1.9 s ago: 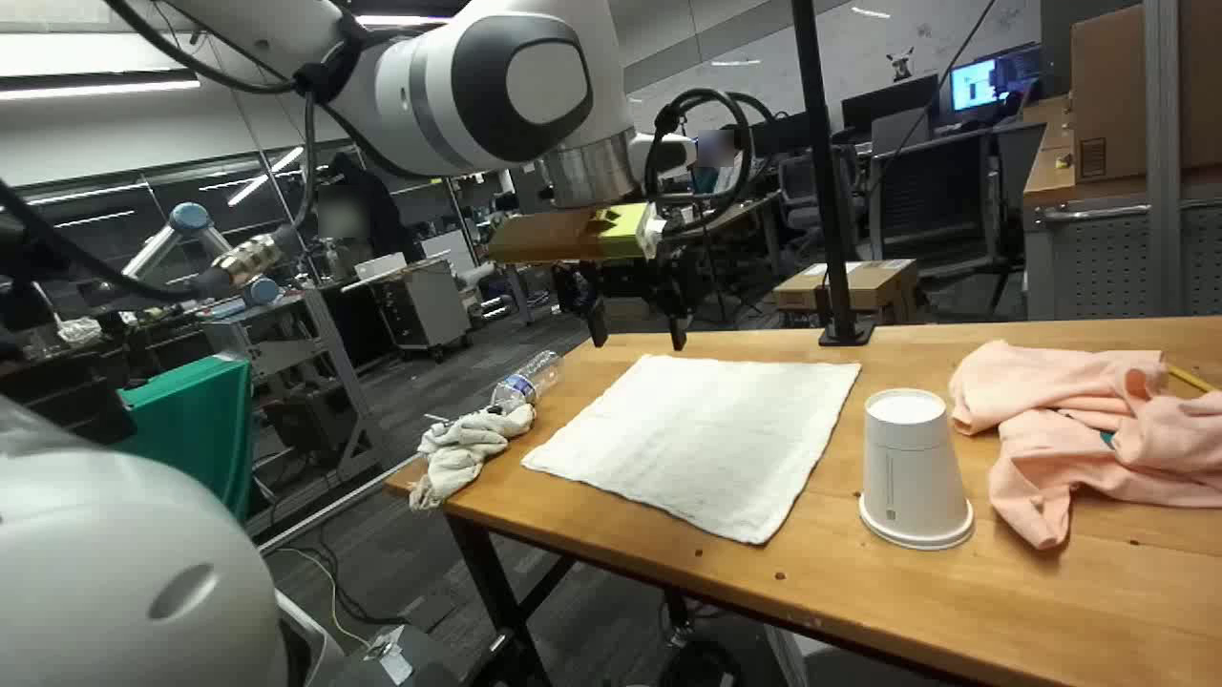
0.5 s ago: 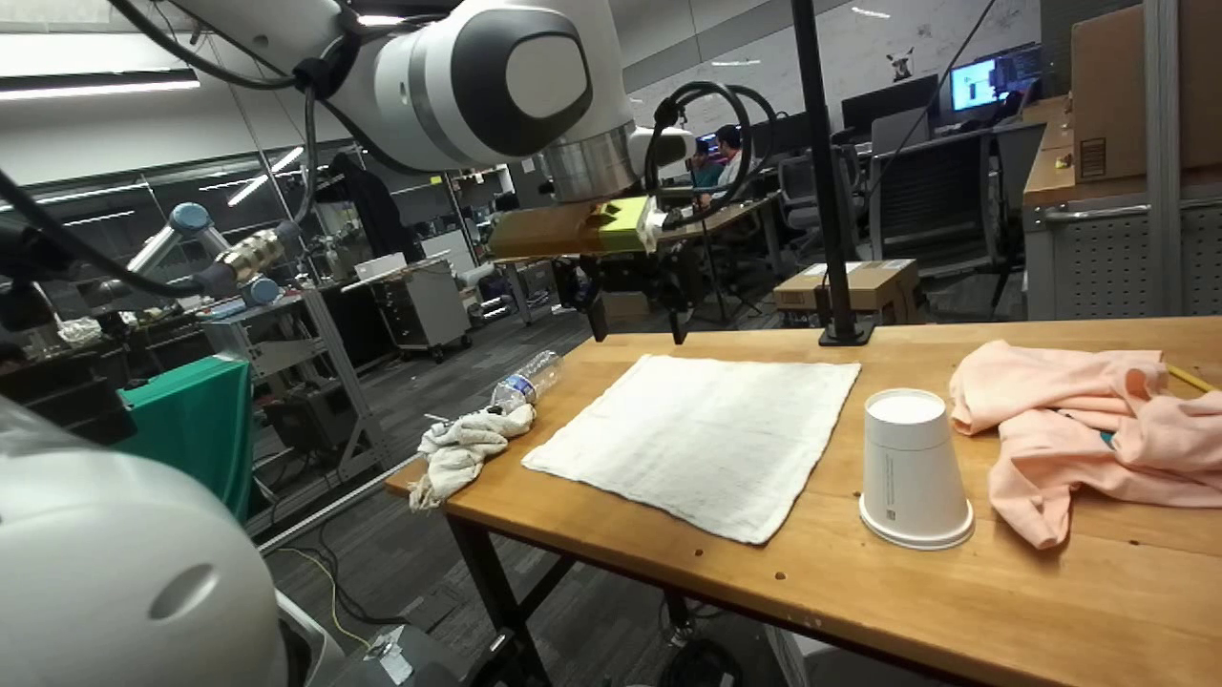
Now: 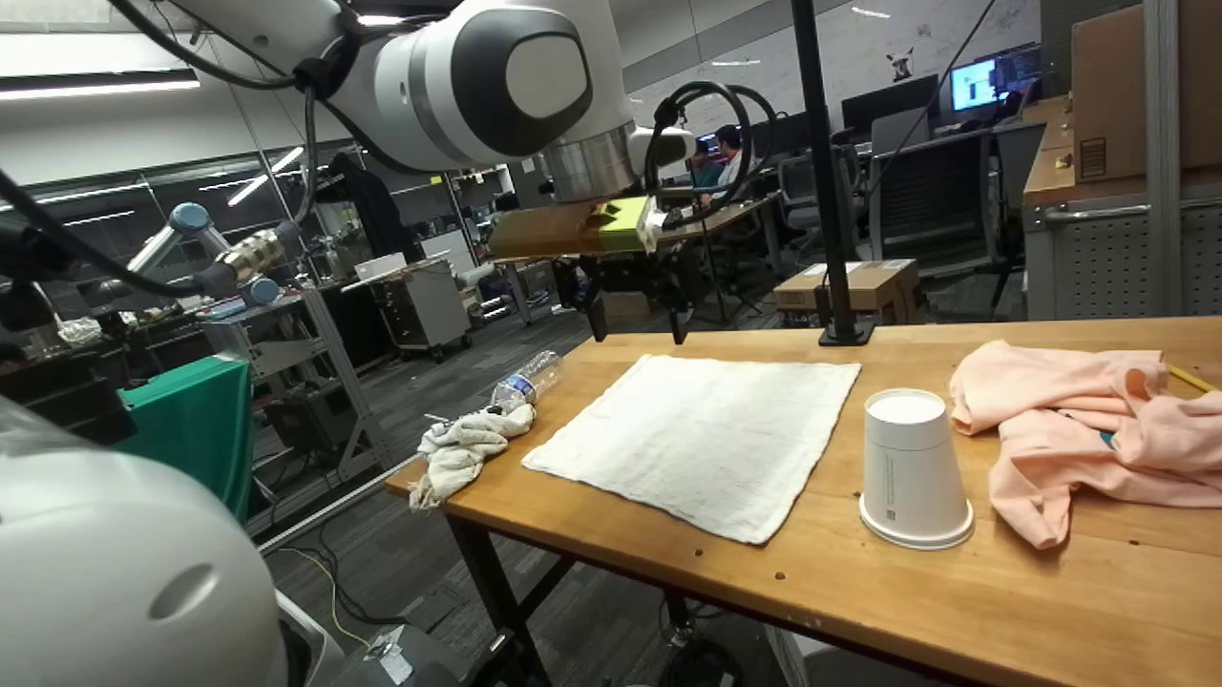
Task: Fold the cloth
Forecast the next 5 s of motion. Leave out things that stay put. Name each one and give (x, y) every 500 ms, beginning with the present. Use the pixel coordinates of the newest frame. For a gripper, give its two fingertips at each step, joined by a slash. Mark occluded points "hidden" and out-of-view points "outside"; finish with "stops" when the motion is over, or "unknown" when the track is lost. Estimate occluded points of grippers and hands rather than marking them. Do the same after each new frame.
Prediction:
gripper: (680, 339)/(607, 339) (680, 339)/(607, 339) (680, 342)/(606, 341) (686, 357)/(611, 358) (710, 387)/(630, 394) (730, 425)/(651, 428) (765, 461)/(684, 458) (787, 501)/(704, 490) (792, 523)/(710, 508) (791, 528)/(721, 514) (770, 523)/(748, 519)

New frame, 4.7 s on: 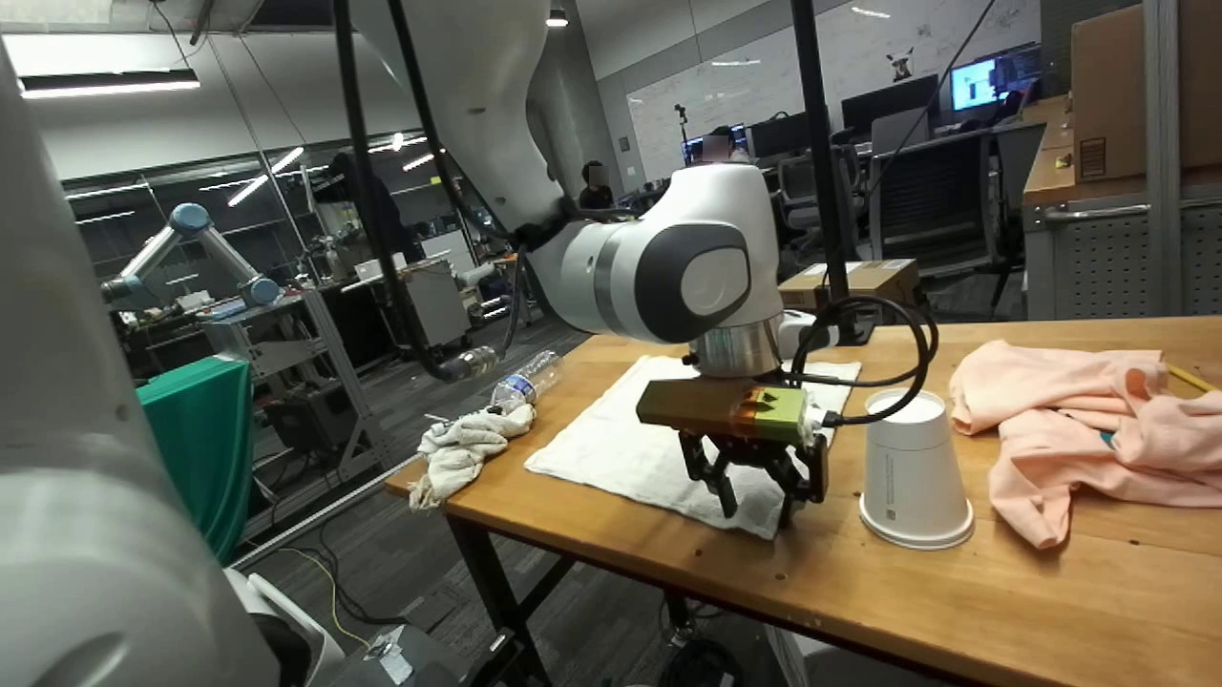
white square cloth: (703, 433) (702, 434) (701, 435) (693, 431) (685, 426) (677, 421) (668, 414) (664, 402) (663, 398) stops
gripper: (786, 526)/(732, 516) (764, 522)/(753, 520) (764, 525)/(753, 523) (737, 500)/(727, 500) (699, 448)/(690, 449) (676, 421)/(669, 421) (646, 398)/(640, 398) (628, 376)/(622, 375) (629, 372)/(623, 371) (627, 359)/(621, 358) (627, 353)/(622, 352)

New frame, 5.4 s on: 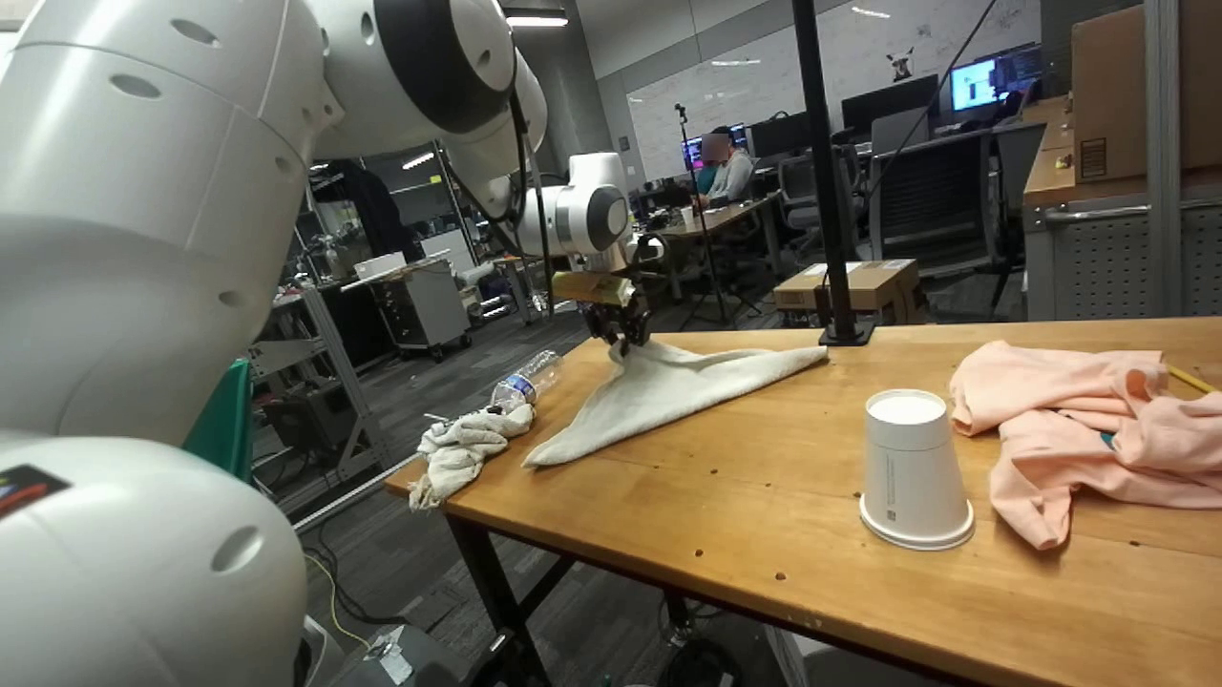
gripper: (626, 358)/(621, 357) (620, 357)/(615, 356) (624, 364)/(619, 363) (637, 369)/(622, 367) (649, 355)/(613, 350) (654, 338)/(615, 333) (671, 331)/(630, 327) (708, 325)/(663, 326) (744, 320)/(696, 323) (751, 312)/(704, 315) (764, 294)/(718, 297)

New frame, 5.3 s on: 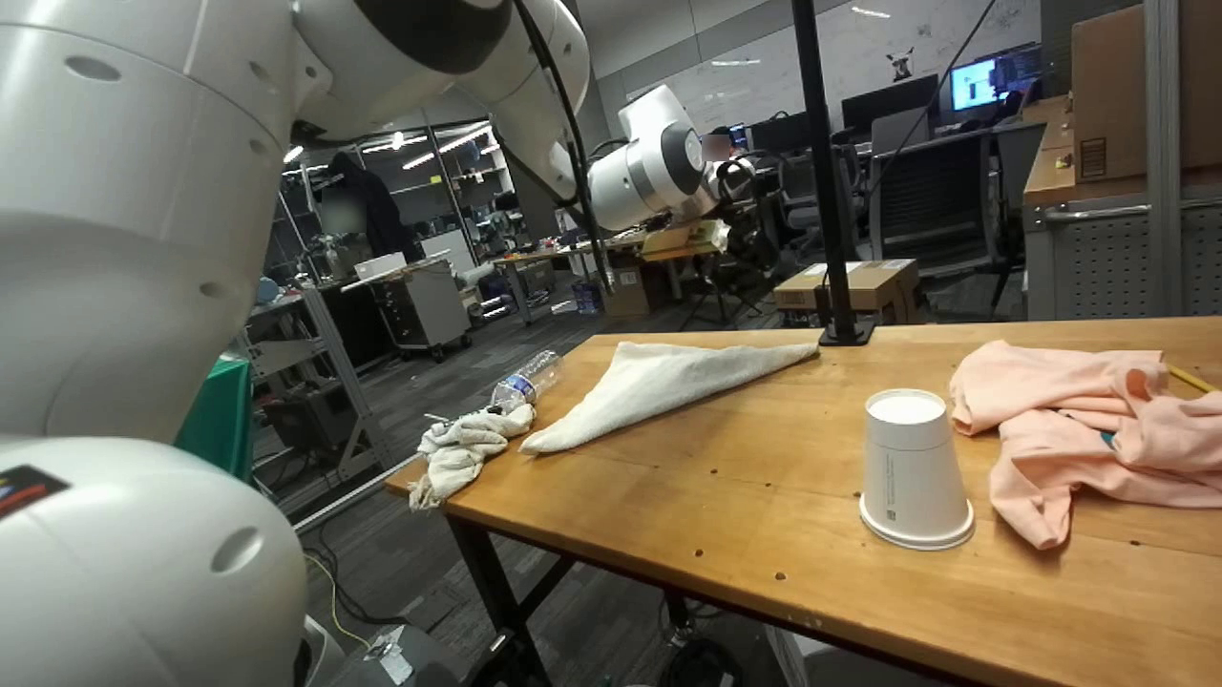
gripper: (770, 287)/(725, 292) (801, 304)/(756, 309) (820, 313)/(774, 317) (815, 331)/(770, 333) (821, 350)/(776, 352) (809, 353)/(778, 354) (789, 354)/(785, 354) (783, 344)/(780, 344) (765, 322)/(762, 322) (738, 305)/(735, 306) (698, 316)/(695, 316)

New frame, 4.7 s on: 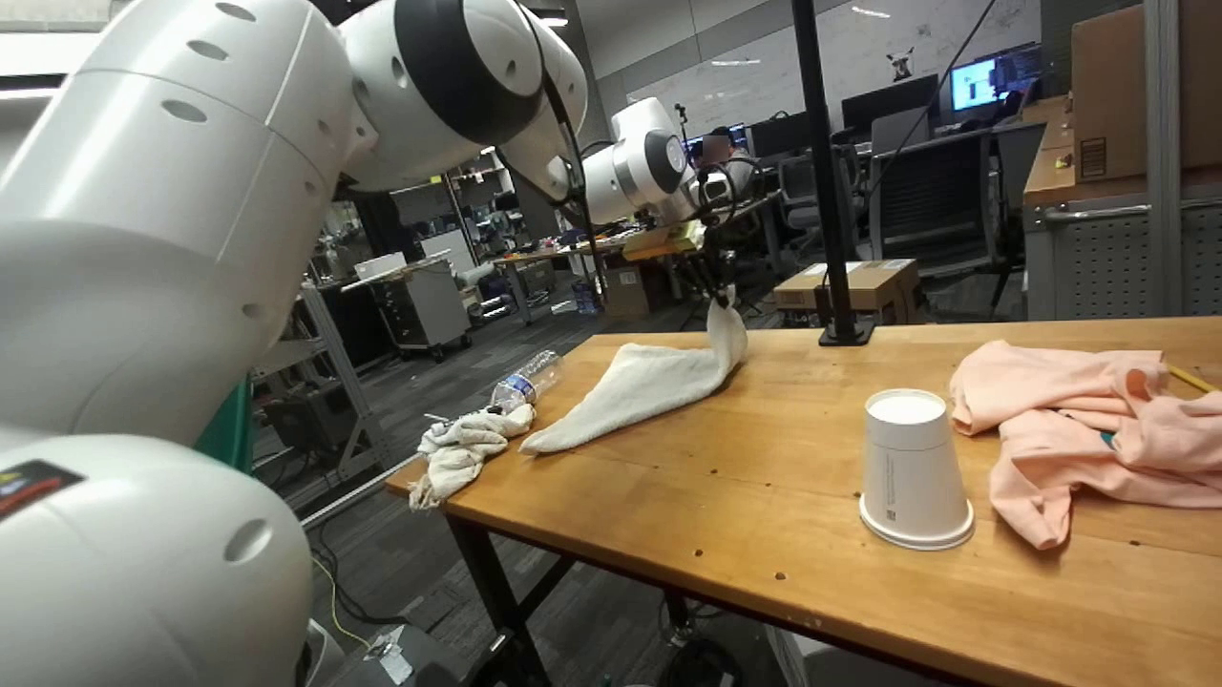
white square cloth: (647, 382) (641, 384) (638, 385) (633, 386) (625, 390) (618, 396) (605, 404) (596, 411) (588, 416) (581, 421) (576, 423)
gripper: (726, 306)/(723, 306) (685, 320)/(682, 321) (659, 324)/(656, 324) (642, 316)/(639, 316) (622, 319)/(620, 320) (596, 347)/(593, 347) (558, 385)/(555, 386) (525, 418)/(523, 419) (523, 422)/(521, 423) (516, 424)/(514, 425) (503, 438)/(501, 438)

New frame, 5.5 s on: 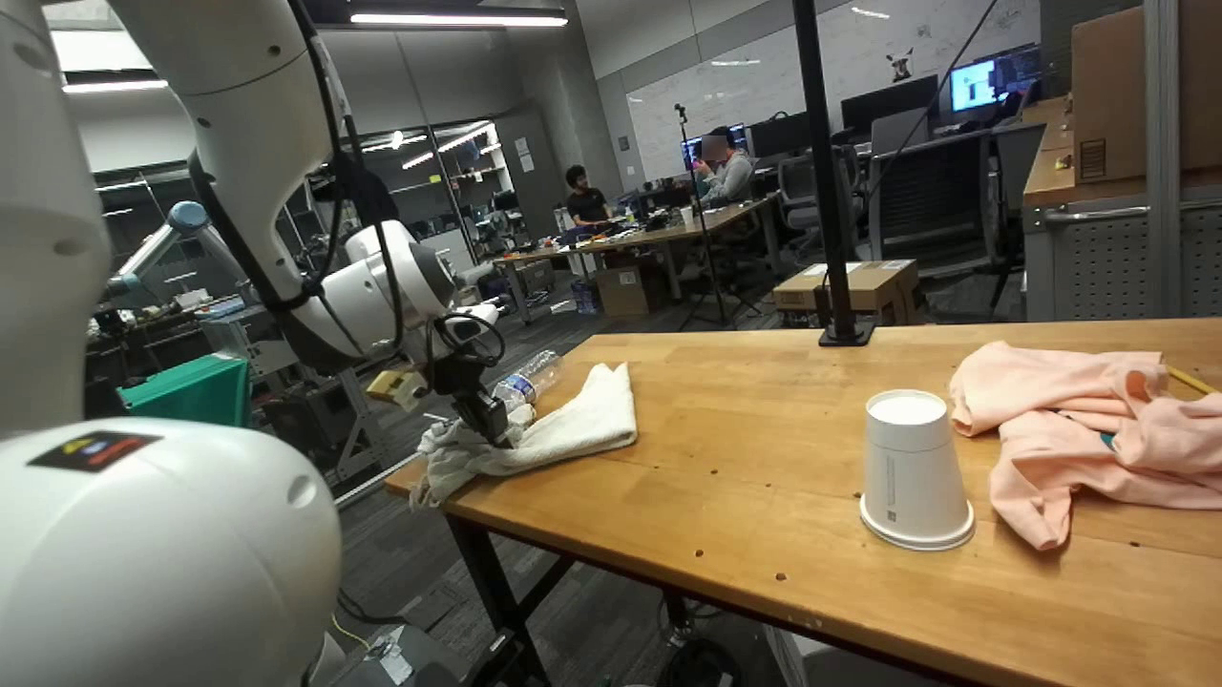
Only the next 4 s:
gripper: (506, 451)/(503, 451) (511, 457)/(495, 449) (515, 451)/(490, 435) (509, 440)/(483, 424) (494, 427)/(467, 410) (478, 433)/(455, 407) stops

